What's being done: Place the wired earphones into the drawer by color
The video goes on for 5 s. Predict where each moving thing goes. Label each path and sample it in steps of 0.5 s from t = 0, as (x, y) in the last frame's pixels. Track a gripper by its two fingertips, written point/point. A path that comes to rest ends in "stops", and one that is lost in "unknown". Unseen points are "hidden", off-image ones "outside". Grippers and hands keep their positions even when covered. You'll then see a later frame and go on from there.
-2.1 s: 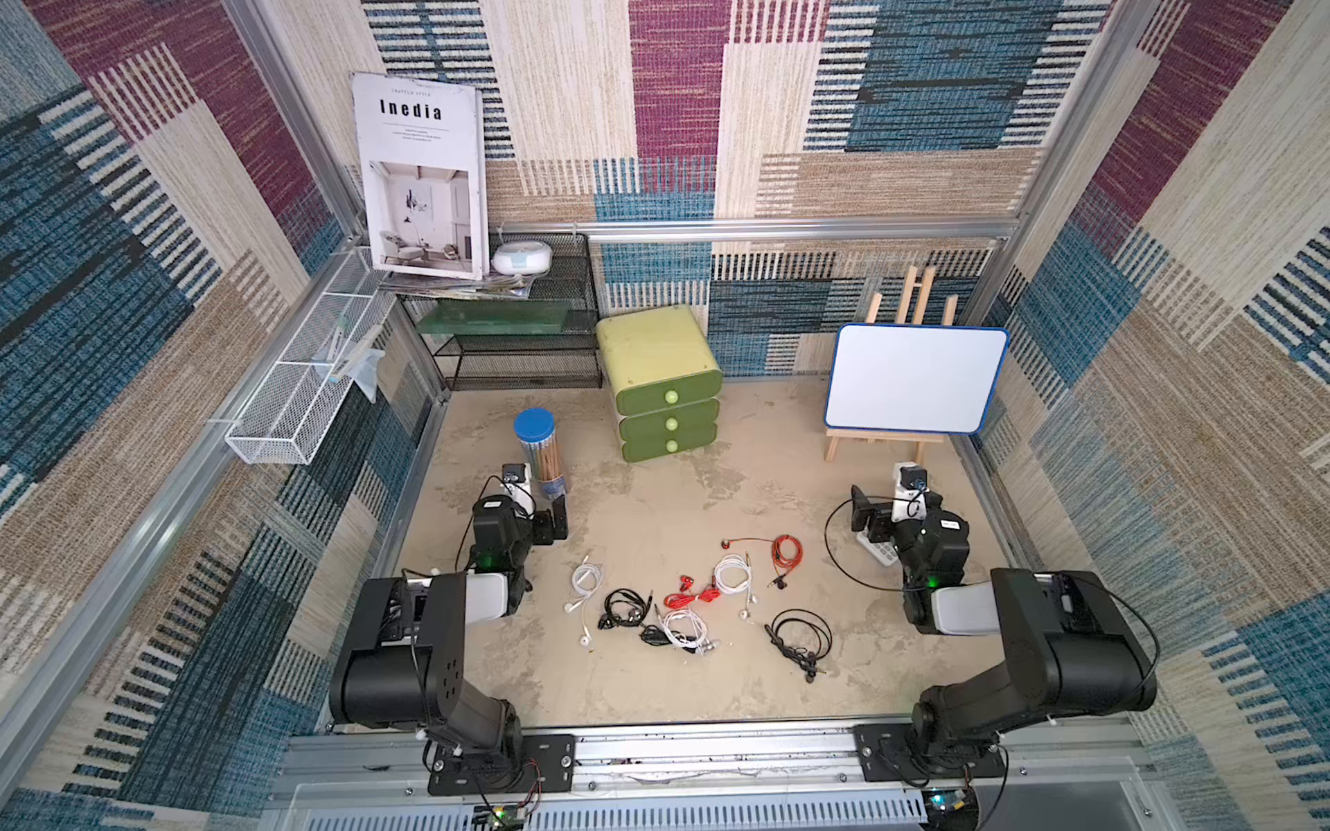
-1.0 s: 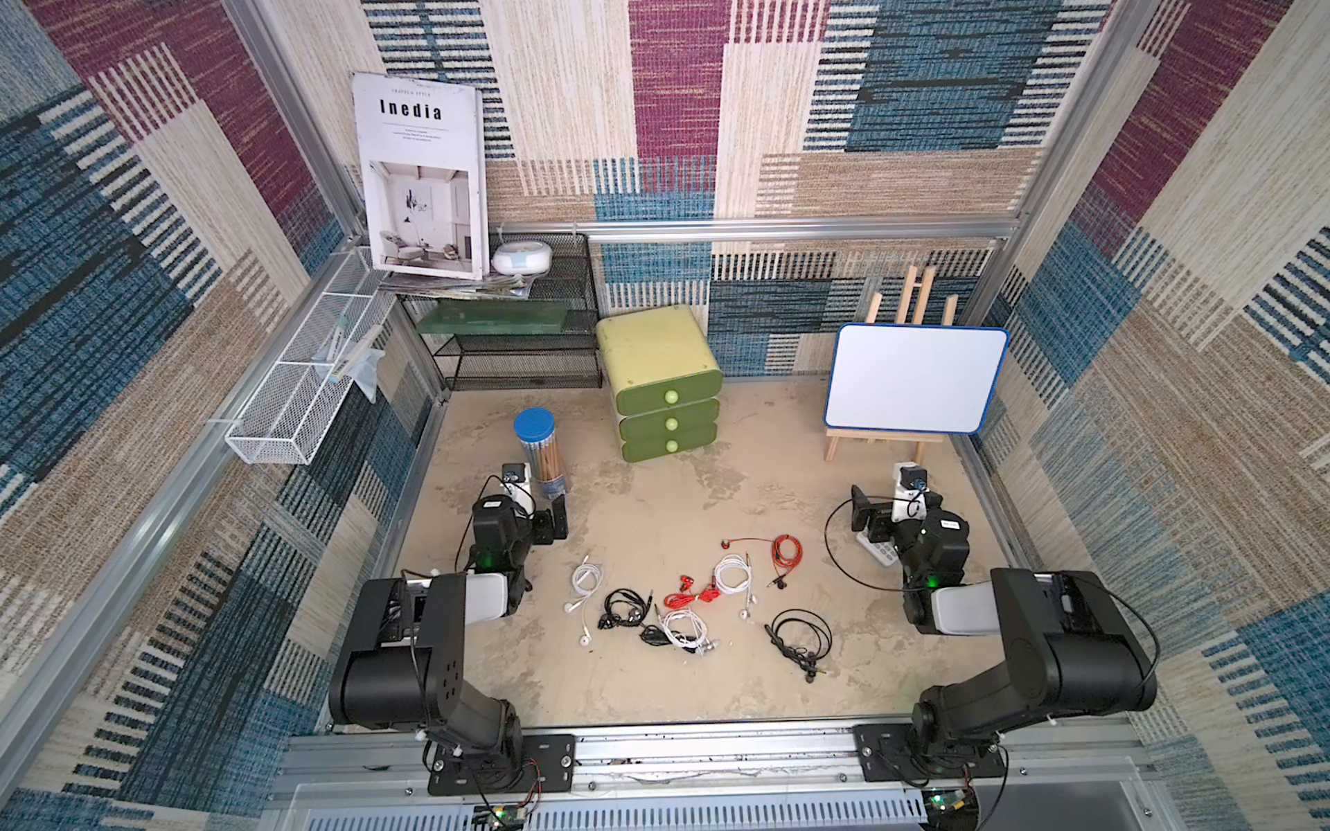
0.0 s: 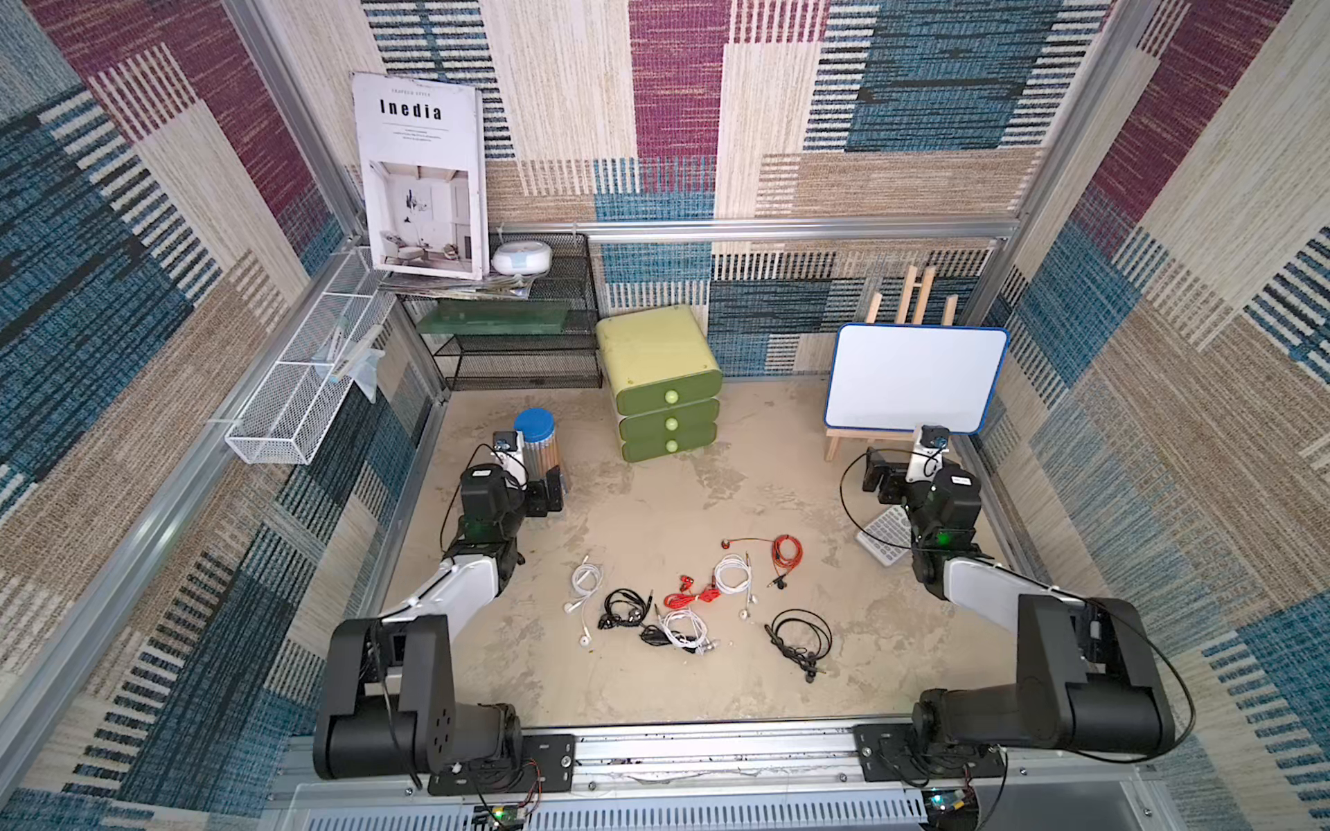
green drawer with knob: (663, 374) (663, 374) (663, 374) (663, 374) (663, 374) (663, 374) (663, 374) (664, 376) (667, 380) (673, 390) (679, 403)
robot's left gripper: (507, 469)/(559, 470) (487, 488)/(538, 469) (545, 507)/(590, 493) (563, 527)/(608, 523) stops
robot's right gripper: (870, 449)/(923, 452) (811, 434)/(850, 427) (728, 419)/(762, 410) (683, 408)/(714, 403) (670, 402)/(694, 400) (664, 397)/(683, 396) (660, 397)/(675, 397) (664, 395)/(675, 395) (671, 401)/(682, 401) (679, 414)/(690, 414) (690, 428)/(701, 428)

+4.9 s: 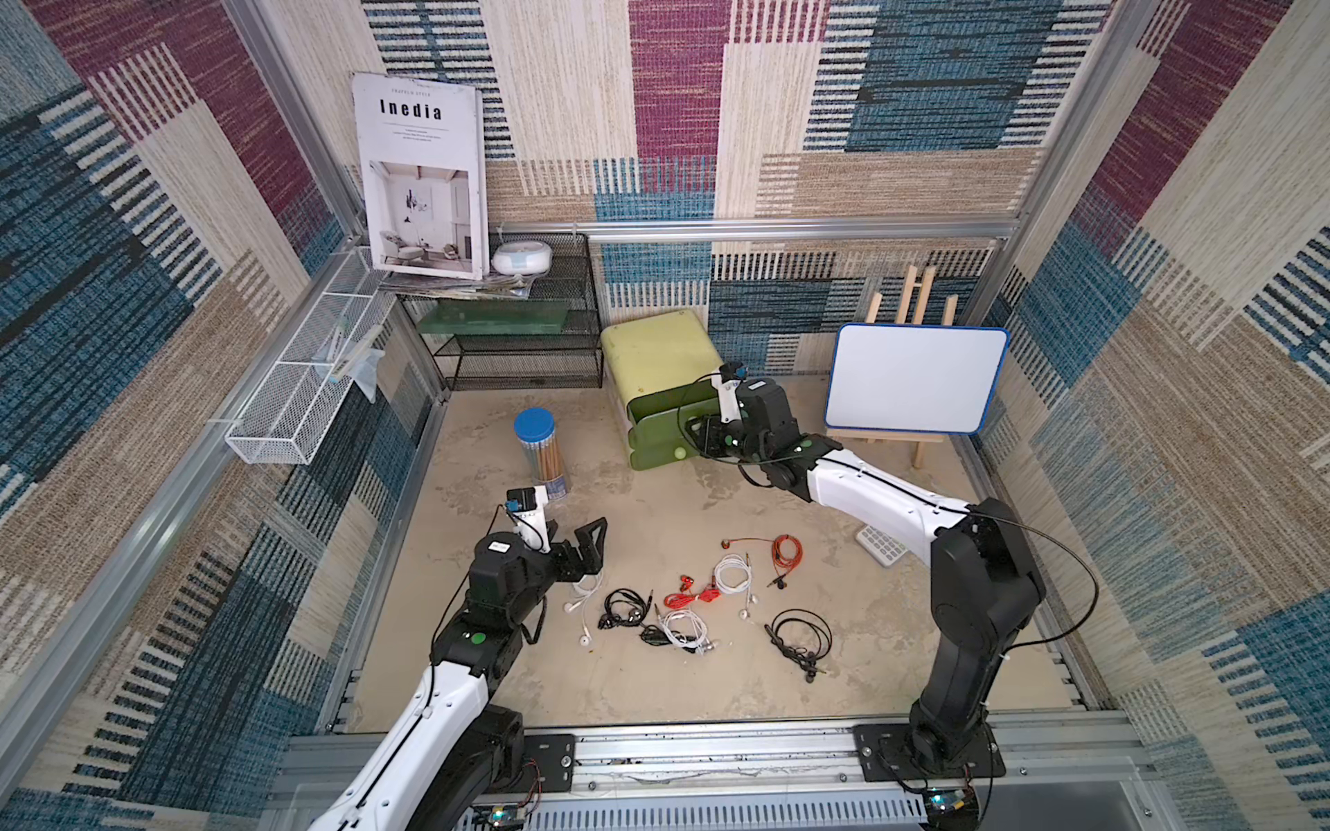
red coiled earphones: (779, 553) (779, 553) (779, 553) (779, 553) (779, 553) (779, 553) (779, 553) (779, 553) (782, 552) (785, 547) (791, 523)
robot's left gripper: (557, 524)/(605, 522) (557, 524)/(604, 523) (557, 524)/(605, 523) (573, 527)/(620, 529) (606, 527)/(652, 539) stops
robot's right gripper: (687, 425)/(698, 425) (701, 443)/(712, 442) (699, 447)/(722, 446) (724, 466)/(757, 463) (776, 513)/(812, 511) (789, 537)/(819, 537) (789, 543)/(811, 543) (789, 546)/(809, 546) (795, 543)/(806, 542) (802, 545)/(805, 545) (812, 513)/(815, 513)

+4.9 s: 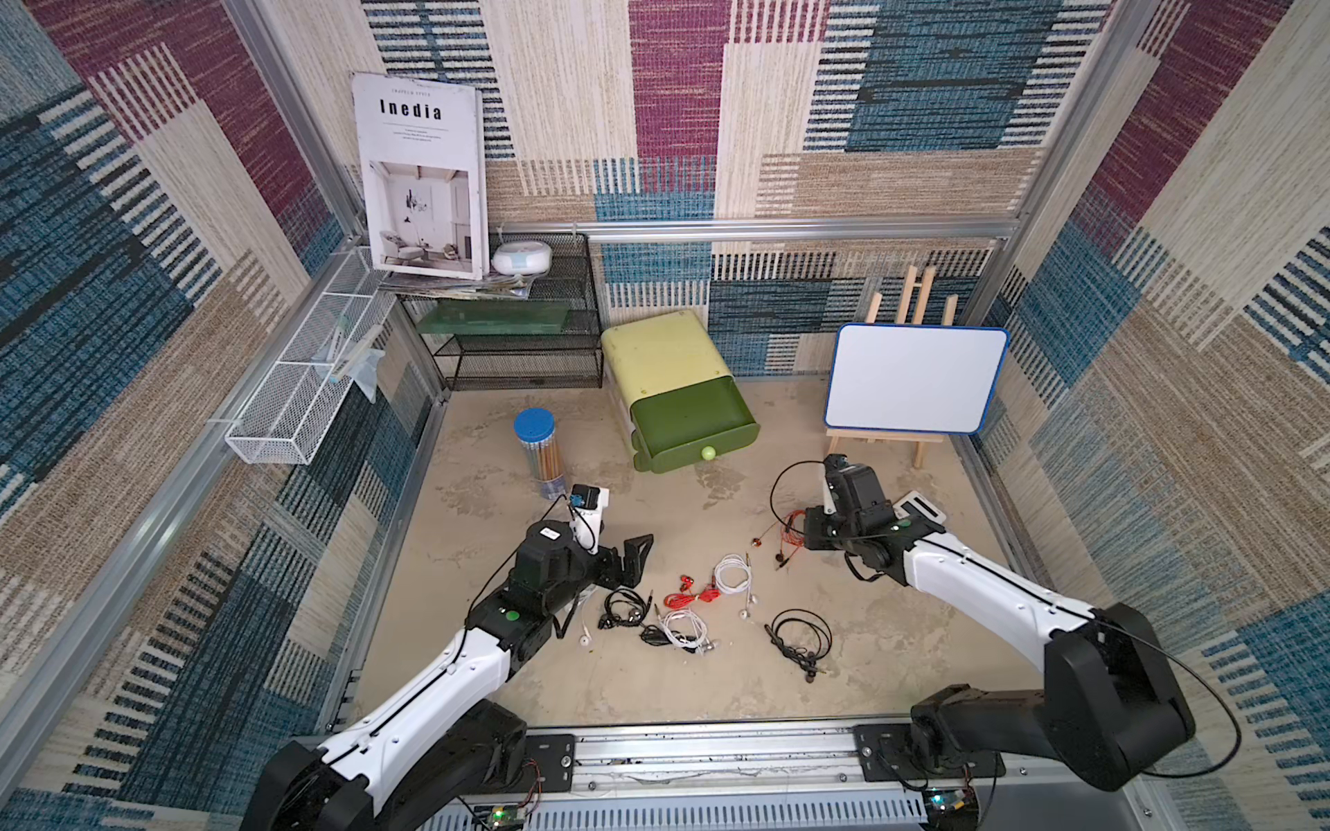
red coiled earphones: (790, 532) (798, 488) (806, 445) (775, 409) (727, 391) (704, 397) (696, 405) (705, 411) stops
robot's left gripper: (604, 525)/(652, 539) (605, 525)/(653, 539) (610, 526)/(656, 543) (614, 527)/(660, 545) (614, 525)/(661, 544) (614, 525)/(660, 544) (614, 525)/(660, 545) (615, 519)/(661, 539) (647, 554)/(690, 581) (678, 571)/(723, 602) (688, 578)/(722, 605)
robot's right gripper: (809, 522)/(812, 522) (821, 479)/(824, 478) (823, 432)/(826, 431) (789, 394)/(792, 393) (738, 373)/(741, 372) (704, 378)/(707, 377) (698, 388)/(710, 386) (734, 415)/(763, 409) (793, 481)/(848, 471) (811, 503)/(867, 495) (816, 500)/(873, 493)

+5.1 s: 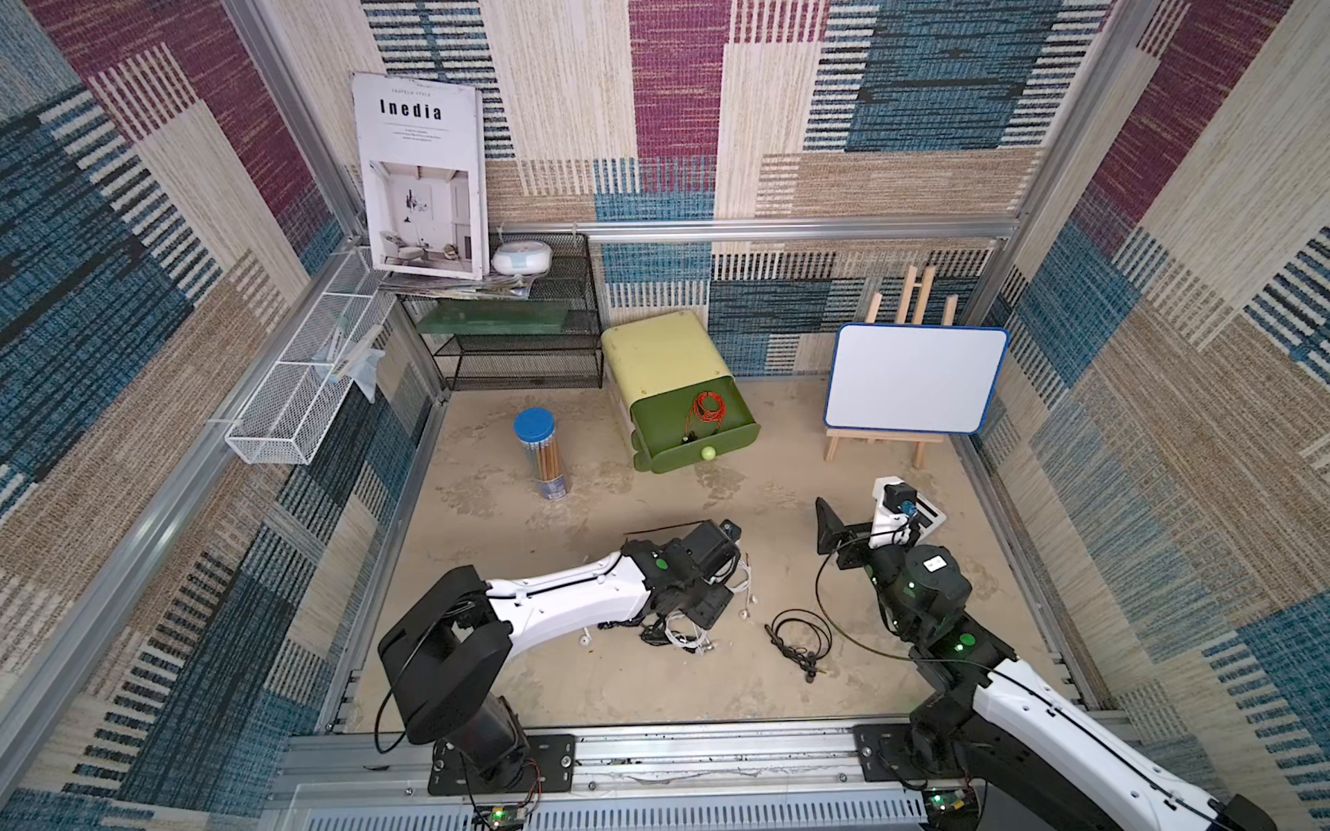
robot's left gripper: (689, 579)/(720, 604) (691, 591)/(711, 608) (693, 596)/(707, 608) (695, 597)/(699, 600) (689, 587)/(693, 590) (680, 567)/(684, 570) (677, 518)/(682, 520) (679, 443)/(683, 445) (696, 408)/(700, 411) stops

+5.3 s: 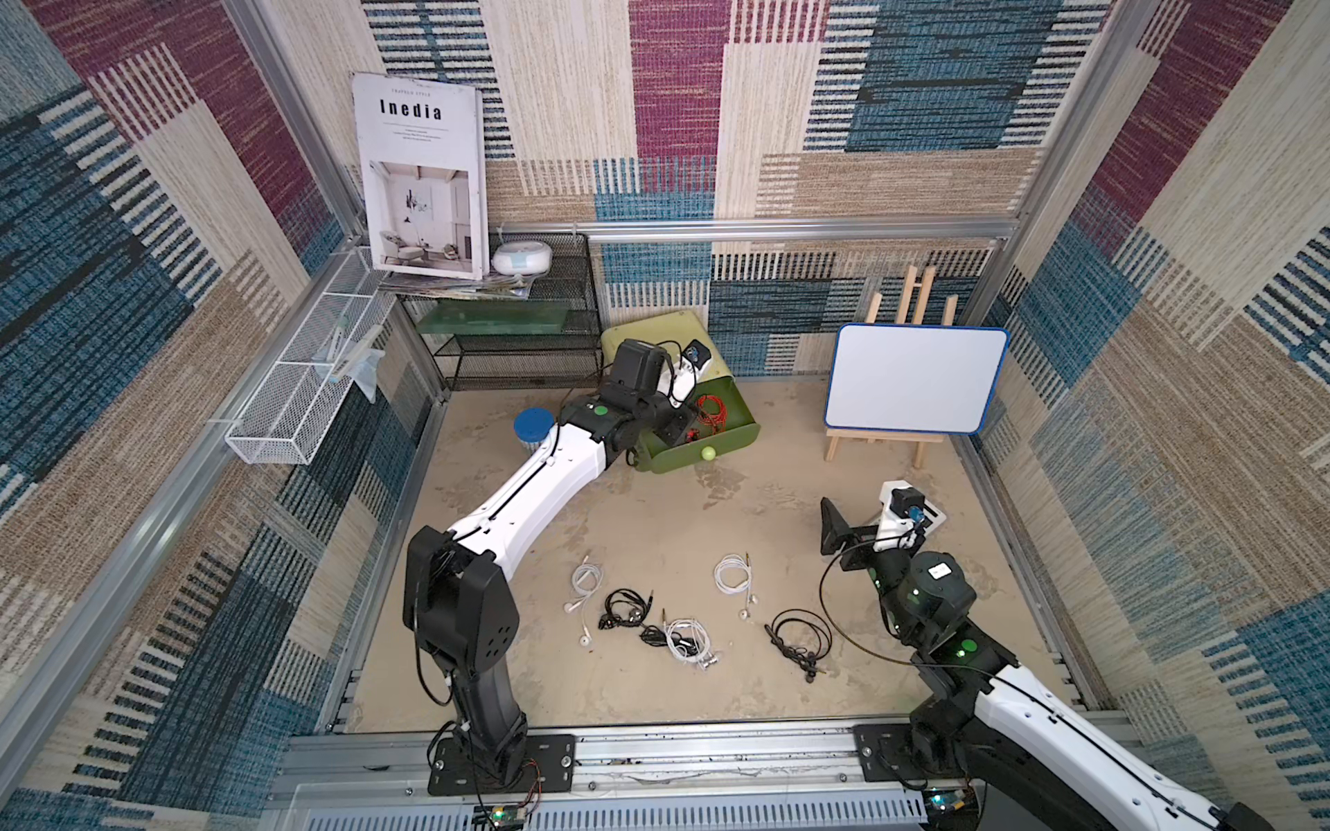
green drawer with knob: (690, 420) (690, 420) (690, 420) (690, 420) (690, 420) (689, 418) (687, 413) (681, 403) (676, 393) (673, 386) (671, 382)
robot's left gripper: (677, 394)/(699, 412) (620, 421)/(674, 445) (566, 507)/(623, 516) (554, 536)/(610, 542) stops
robot's right gripper: (824, 500)/(881, 495) (793, 488)/(844, 473) (744, 484)/(780, 470) (719, 476)/(750, 466) (704, 458)/(729, 451) (697, 455)/(716, 451) (694, 447)/(711, 443) (688, 434)/(705, 430) (683, 421)/(701, 417) (677, 409)/(696, 405) (675, 407)/(694, 402)

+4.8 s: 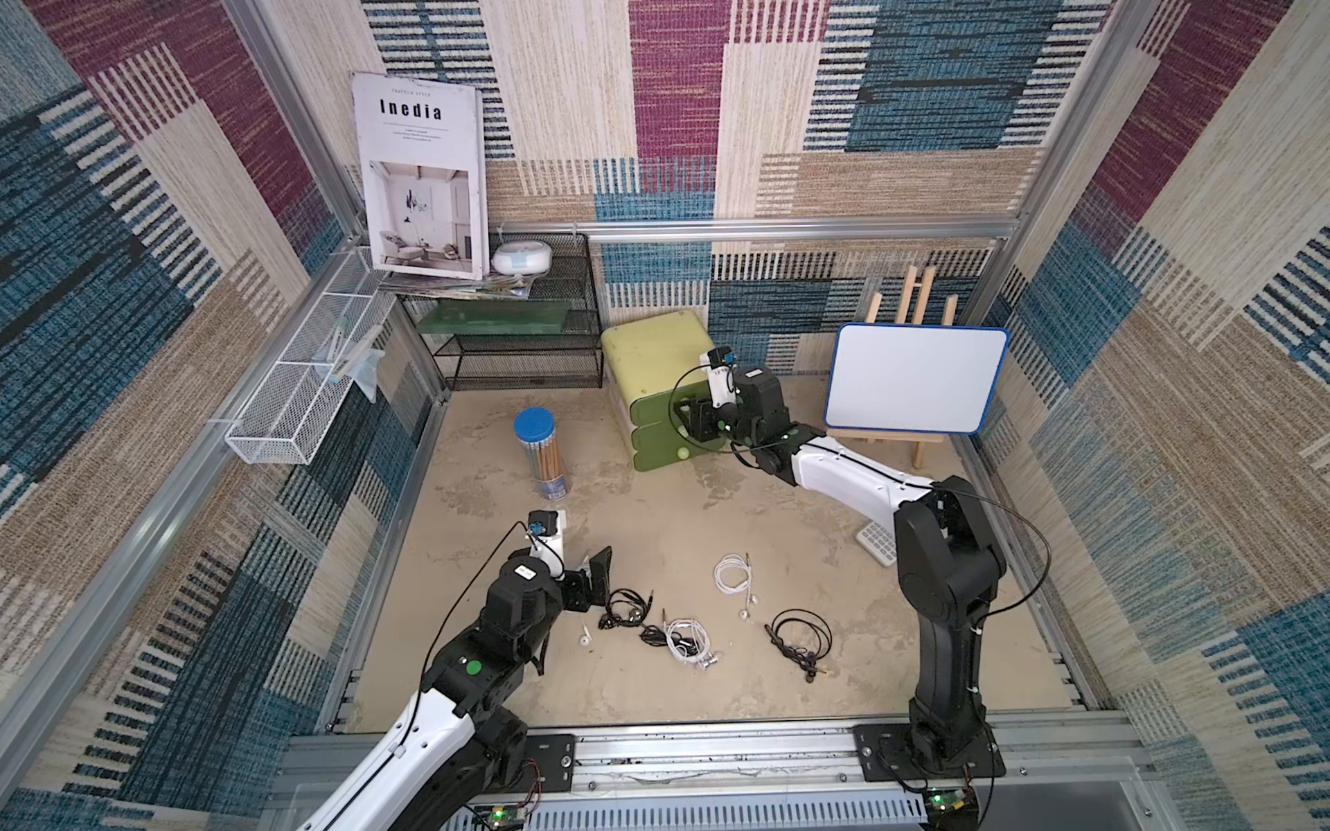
green drawer with knob: (671, 411) (671, 411) (671, 411) (671, 411) (671, 411) (672, 412) (675, 418) (680, 428) (686, 438) (691, 446) (692, 449)
robot's right gripper: (674, 406)/(693, 402) (681, 420)/(701, 415) (681, 438)/(701, 434) (677, 436)/(695, 432) (676, 430)/(690, 428) (678, 430)/(689, 429) (684, 435)/(694, 433) (692, 448)/(702, 447) (700, 461)/(710, 459) (705, 474)/(715, 472) (702, 475)/(720, 472)

